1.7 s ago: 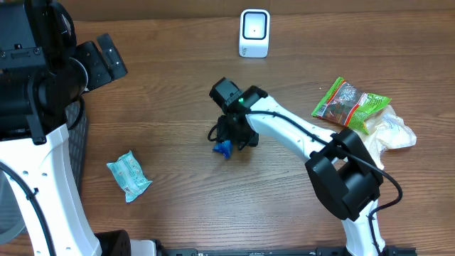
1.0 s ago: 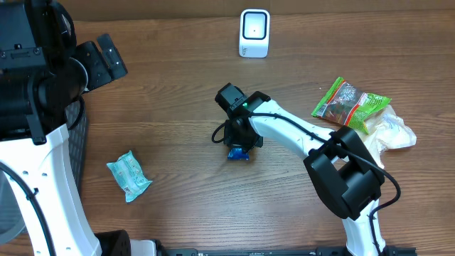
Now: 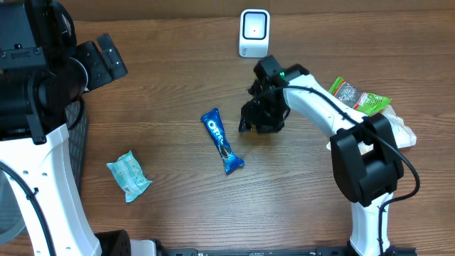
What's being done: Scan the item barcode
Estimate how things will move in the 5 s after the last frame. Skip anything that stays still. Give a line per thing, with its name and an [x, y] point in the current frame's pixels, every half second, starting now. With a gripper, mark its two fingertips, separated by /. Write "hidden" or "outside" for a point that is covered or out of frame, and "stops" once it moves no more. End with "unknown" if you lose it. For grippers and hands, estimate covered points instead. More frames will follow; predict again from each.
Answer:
blue Oreo cookie pack: [222, 141] [222, 141] [221, 142] [221, 140] [222, 137] [214, 148] [224, 137] [237, 134] [237, 134] [240, 134] [234, 130]
robot's right gripper: [240, 130]/[257, 131] [207, 139]/[212, 134] [208, 144]/[214, 137] [213, 146]/[221, 136] [220, 137]/[221, 136] [217, 148]/[217, 148] [220, 127]/[220, 127] [243, 120]/[262, 119] [234, 135]/[243, 131] [245, 146]/[247, 144] [226, 149]/[226, 149]

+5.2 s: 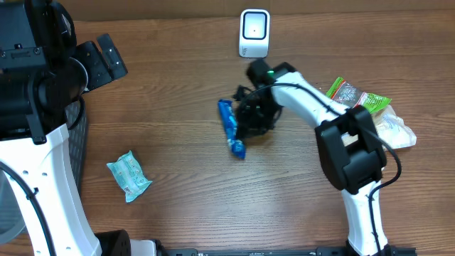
blue Oreo cookie pack: [231, 129] [237, 130] [237, 130] [232, 134] [225, 136] [225, 114] [223, 97] [250, 75] [268, 52] [261, 30] [254, 8]
robot's right gripper: [239, 140]/[241, 140] [256, 130]/[273, 130] [238, 140]/[255, 132] [244, 143]/[249, 141] [233, 141]/[233, 141] [232, 115]/[232, 115] [230, 97]/[230, 97] [234, 98]/[234, 98] [272, 26]/[272, 26] [260, 21]/[260, 21] [257, 15]/[257, 15]

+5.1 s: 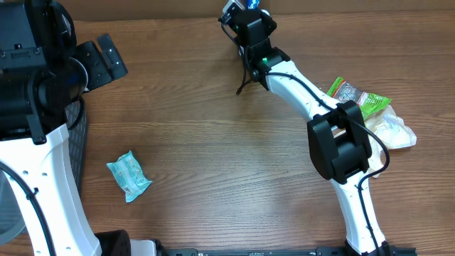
blue Oreo cookie pack: [252, 4] [251, 3] [249, 3] [249, 3] [250, 4] [251, 5] [267, 30] [287, 60] [382, 115] [364, 135] [363, 137]
translucent cream plastic pouch: [372, 139] [372, 139] [372, 139] [372, 139] [372, 139] [372, 139] [372, 139] [372, 139] [374, 141] [382, 147] [385, 149]
robot's right gripper: [256, 16]/[256, 16] [259, 14]/[259, 14] [253, 14]/[253, 14] [252, 9]/[252, 9] [259, 4]/[259, 4] [256, 11]/[256, 11] [242, 34]/[242, 34] [288, 61]/[288, 61] [367, 106]/[381, 112] [278, 72]/[311, 76] [220, 116]/[251, 110]

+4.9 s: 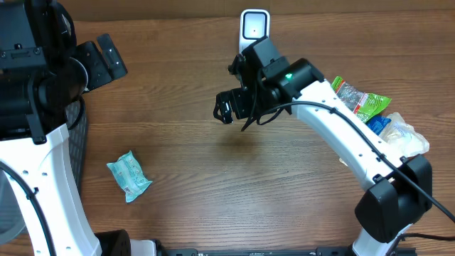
teal wipes packet: [129, 176] [129, 176] [129, 176] [129, 176] [155, 162] [182, 147] [188, 144] [188, 144] [188, 143] [186, 146] [217, 122]
robot's left gripper: [70, 76]/[115, 55] [94, 80]/[129, 63] [132, 165]/[158, 150] [121, 184]/[142, 165] [134, 171]/[134, 171] [206, 120]/[206, 120] [156, 108]/[179, 99] [118, 102]/[152, 84] [113, 104]/[147, 86] stops
robot's right gripper: [216, 116]/[247, 109] [254, 95]/[287, 97] [256, 97]/[289, 98] [257, 97]/[290, 98] [257, 96]/[290, 97] [257, 96]/[290, 97] [246, 94]/[276, 94] [187, 130]/[210, 125] [189, 133]/[204, 131] [188, 141]/[192, 140] [229, 112]/[231, 113]

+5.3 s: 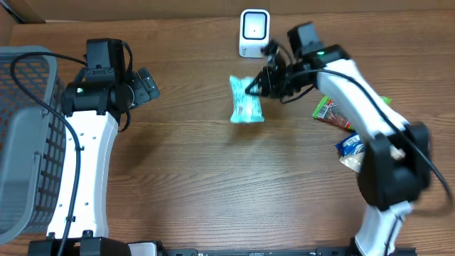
teal wipes packet: [246, 100] [262, 68] [257, 40] hidden [260, 5] [251, 7] [247, 8] [245, 11] [249, 39] [280, 93] [352, 106]
robot's right gripper: [248, 91]/[250, 91] [266, 61]/[268, 60] [261, 33]/[263, 32] [254, 3]/[256, 2] [257, 6]/[257, 5] [249, 8]/[249, 7] [244, 10]/[245, 8] [244, 10]/[245, 9] [243, 17]/[244, 15] [280, 95]/[282, 95] [367, 103]/[372, 108]

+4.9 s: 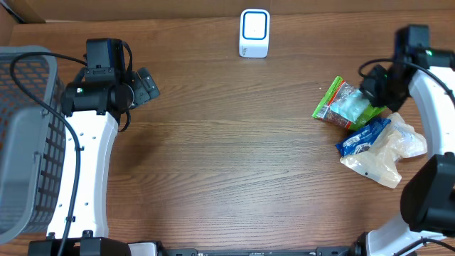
teal wipes packet: [351, 105] [354, 109] [358, 113] stops
robot's left gripper: [112, 104]/[147, 86] [112, 104]/[147, 86] [112, 104]/[147, 86] [112, 104]/[147, 86] [112, 104]/[147, 86] [112, 104]/[147, 86] [112, 104]/[147, 86] [111, 102]/[146, 85] [131, 125]/[173, 138] [126, 151]/[165, 151] [126, 151]/[165, 151]
robot's right gripper: [366, 98]/[367, 99] [369, 85]/[383, 97] [371, 93]/[414, 107] [350, 72]/[396, 71] [334, 140]/[372, 134] [330, 147]/[366, 142] stops

